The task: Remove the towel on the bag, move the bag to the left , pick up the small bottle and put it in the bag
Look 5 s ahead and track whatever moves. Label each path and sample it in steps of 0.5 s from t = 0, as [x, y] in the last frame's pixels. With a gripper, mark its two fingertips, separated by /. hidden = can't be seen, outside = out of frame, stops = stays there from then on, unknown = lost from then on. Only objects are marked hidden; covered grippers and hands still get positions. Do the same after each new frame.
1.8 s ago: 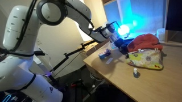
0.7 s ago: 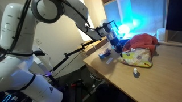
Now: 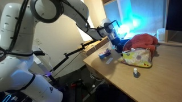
small gray bottle with white cap: [136, 73] [136, 73] [136, 73] [136, 73] [136, 73] [136, 73] [137, 72] [138, 71] [138, 66] [137, 59] [128, 49]
gripper: [123, 55]/[123, 56] [123, 51]/[122, 54] [116, 45]/[114, 50] [115, 51]/[112, 57] [126, 61]/[122, 68] [135, 64]/[129, 70] [140, 67]/[133, 73] [141, 70]/[137, 73] [140, 70]/[138, 72] [138, 60]/[135, 62] [127, 46]/[125, 48]

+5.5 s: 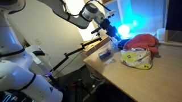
small gray bottle with white cap: [119, 39] [126, 40] [135, 47] [139, 49] [139, 49] [139, 49] [139, 49] [139, 49] [139, 49] [139, 49] [137, 50]
gripper: [119, 37]/[118, 39] [127, 39]/[126, 40] [135, 47]/[134, 49] [136, 48]/[135, 50] [137, 41]/[135, 44] [133, 36]/[131, 39] [132, 48]/[129, 52] [132, 56]/[129, 58] [132, 57]/[131, 58] [134, 59]/[134, 59] [136, 67]/[136, 68]

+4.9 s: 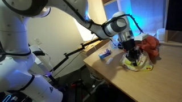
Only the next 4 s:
gripper: [136, 65]/[136, 65] [138, 73]/[137, 73] [138, 77]/[138, 77] [137, 67]/[136, 70] [132, 57]/[128, 65] [128, 55]/[123, 65] [129, 67]/[122, 77] [131, 69]/[124, 78] [132, 68]/[125, 78]

